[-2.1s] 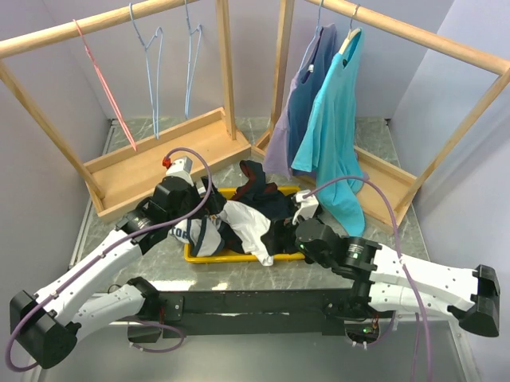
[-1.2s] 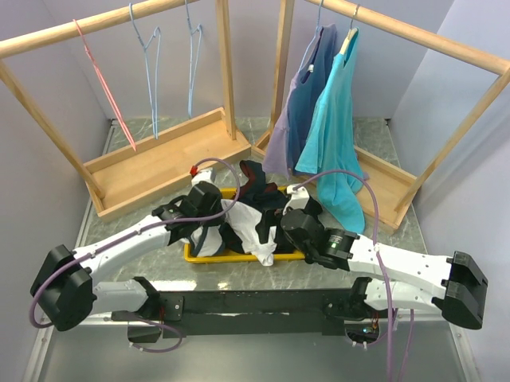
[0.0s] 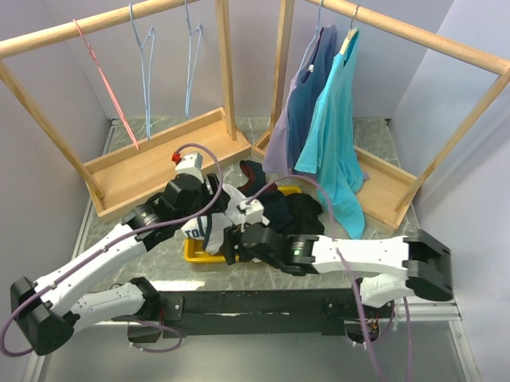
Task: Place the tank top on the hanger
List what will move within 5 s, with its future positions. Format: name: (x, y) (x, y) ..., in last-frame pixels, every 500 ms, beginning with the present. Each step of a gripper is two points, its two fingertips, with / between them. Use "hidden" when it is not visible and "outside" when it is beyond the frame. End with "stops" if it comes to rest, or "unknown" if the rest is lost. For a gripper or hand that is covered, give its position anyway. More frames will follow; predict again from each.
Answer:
white tank top with navy trim: (222, 221) (227, 217) (229, 219) (238, 220) (246, 220) (252, 200) (267, 134) (259, 119) (244, 157) (245, 215) (244, 218)
robot's left gripper: (209, 199)/(228, 196) (182, 218)/(204, 212) (186, 221)/(204, 214) (196, 216)/(210, 210) (204, 212)/(211, 209) (205, 175)/(205, 175) (167, 54)/(167, 54) (155, 29)/(155, 29) (168, 52)/(168, 52) (212, 222)/(216, 221) (209, 193)/(222, 196)
robot's right gripper: (221, 248)/(240, 240) (215, 243)/(215, 242) (256, 206)/(256, 206) (281, 207)/(281, 207) (295, 209)/(295, 209) (294, 167)/(294, 167) (337, 58)/(337, 58) (338, 19)/(338, 19) (321, 67)/(321, 67) (286, 230)/(286, 230) (283, 214)/(283, 214)

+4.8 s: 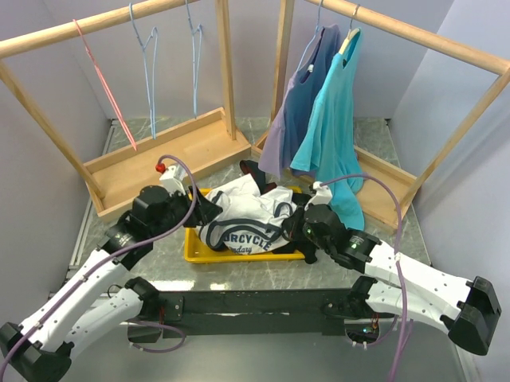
light blue wire hanger: (195, 59) (195, 59) (194, 59) (194, 59) (193, 58) (189, 57) (178, 66) (204, 125) (222, 169) (222, 180) (210, 189)
robot's left gripper: (209, 209)/(221, 209) (186, 119)/(202, 118) (192, 71)/(213, 68) (188, 74)/(204, 72) (187, 78)/(195, 78) (192, 76)/(192, 76) (176, 82)/(176, 82) (184, 145)/(184, 145) (199, 199)/(199, 199) (193, 200)/(193, 200) (180, 210)/(180, 210)
robot's right gripper: (284, 222)/(284, 222) (280, 212)/(280, 212) (274, 214)/(274, 214) (272, 215)/(272, 215) (272, 215)/(272, 215) (272, 215)/(272, 215) (272, 215)/(272, 215) (281, 215)/(281, 215) (286, 226)/(293, 225) (279, 238)/(291, 235) (268, 252)/(281, 247)

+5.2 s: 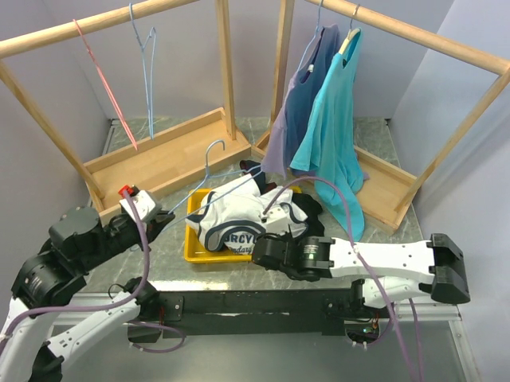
light blue wire hanger: (206, 192) (213, 216) (225, 231) (238, 228) (259, 218) (269, 215) (275, 214) (282, 212) (288, 212) (288, 214) (285, 218)
robot's left gripper: (175, 214)/(175, 214) (170, 236)/(170, 236) (177, 247)/(177, 247) (194, 239)/(194, 239) (220, 229)/(220, 229) (232, 227)/(232, 227) (237, 223)/(237, 223) (254, 226)/(254, 226) (260, 224)/(261, 225) (260, 205)/(268, 214) (226, 212)/(238, 216)
robot's right gripper: (266, 253)/(279, 247) (279, 236)/(280, 236) (282, 223)/(283, 223) (277, 214)/(278, 214) (284, 204)/(285, 204) (281, 204)/(292, 202) (292, 204)/(309, 201) (275, 195)/(294, 189) (288, 191)/(292, 190) (293, 191)/(293, 191) (296, 192)/(296, 192)

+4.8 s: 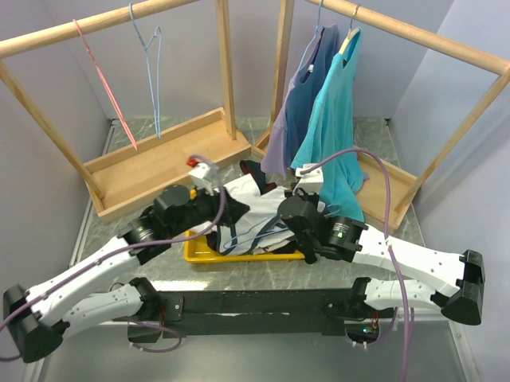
white tank top with navy trim: (251, 217) (251, 217) (251, 217) (250, 216) (247, 215) (245, 210) (245, 208) (245, 210) (245, 215) stops
light blue wire hanger: (285, 218) (285, 218) (285, 218) (285, 212) (272, 207) (253, 190) (251, 186) (249, 190) (249, 194) stops
robot's left gripper: (236, 202)/(248, 207) (223, 238)/(235, 239) (234, 245)/(238, 245) (220, 221)/(220, 221) (222, 217)/(222, 217) (221, 176)/(221, 176) (214, 163)/(216, 163) (203, 168)/(213, 179) (201, 182)/(212, 195) (203, 186)/(213, 195) (216, 201)/(226, 209)
robot's right gripper: (294, 193)/(294, 193) (298, 192)/(298, 192) (300, 192)/(300, 192) (304, 184)/(304, 184) (308, 175)/(308, 175) (289, 155)/(289, 155) (275, 148)/(275, 148) (269, 160)/(269, 160) (269, 163)/(269, 163) (269, 166)/(269, 166) (266, 167)/(266, 167)

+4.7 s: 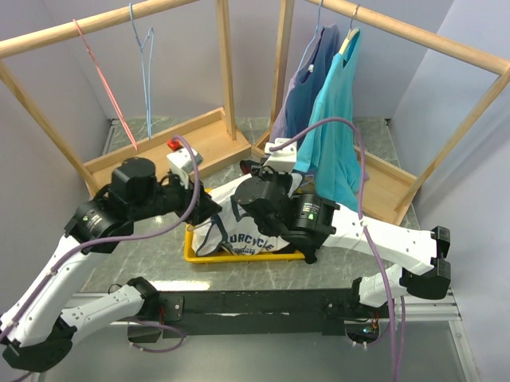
white tank top with navy trim: (245, 216) (245, 216) (245, 216) (246, 216) (243, 205) (226, 172) (229, 167) (226, 165) (222, 160) (219, 158) (218, 153)
light blue wire hanger: (249, 197) (244, 198) (239, 199) (230, 191) (209, 170) (181, 119) (183, 94) (172, 85) (164, 74) (170, 77) (169, 67)
robot's left gripper: (211, 198)/(221, 207) (216, 203)/(226, 211) (221, 220)/(222, 220) (214, 224)/(214, 224) (196, 211)/(197, 211) (165, 167)/(165, 167) (197, 131)/(198, 131) (166, 113)/(166, 113) (165, 107)/(165, 107) (172, 108)/(172, 108) (172, 99)/(172, 99)
robot's right gripper: (267, 167)/(267, 167) (265, 168)/(265, 168) (258, 171)/(258, 171) (235, 174)/(256, 171) (257, 158)/(282, 156) (256, 160)/(281, 158) (258, 160)/(284, 157) (260, 159)/(286, 156) (258, 160)/(284, 157) (261, 193)/(284, 189) (253, 198)/(275, 193)

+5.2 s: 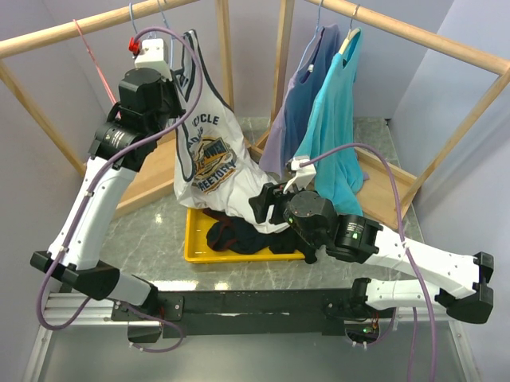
white tank top with navy trim: (218, 150) (217, 146) (217, 150) (217, 150) (217, 150) (217, 150) (217, 150) (209, 136) (201, 118) (198, 109) (197, 109)
robot's left gripper: (174, 93)/(174, 93) (172, 87)/(173, 87) (168, 94)/(181, 92) (155, 89)/(184, 88) (212, 171)/(236, 175) (224, 195)/(246, 197) (232, 200)/(237, 200) (230, 168)/(230, 168) (201, 98)/(201, 98) (204, 110)/(209, 108) (205, 133)/(230, 127)
robot's right gripper: (250, 199)/(272, 194) (248, 200)/(269, 195) (248, 203)/(270, 198) (249, 203)/(270, 198) (267, 210)/(288, 206) (268, 214)/(290, 211) (267, 216)/(289, 213) (267, 216)/(289, 212) (264, 211)/(286, 207) (260, 211)/(283, 206) (259, 212)/(281, 207)

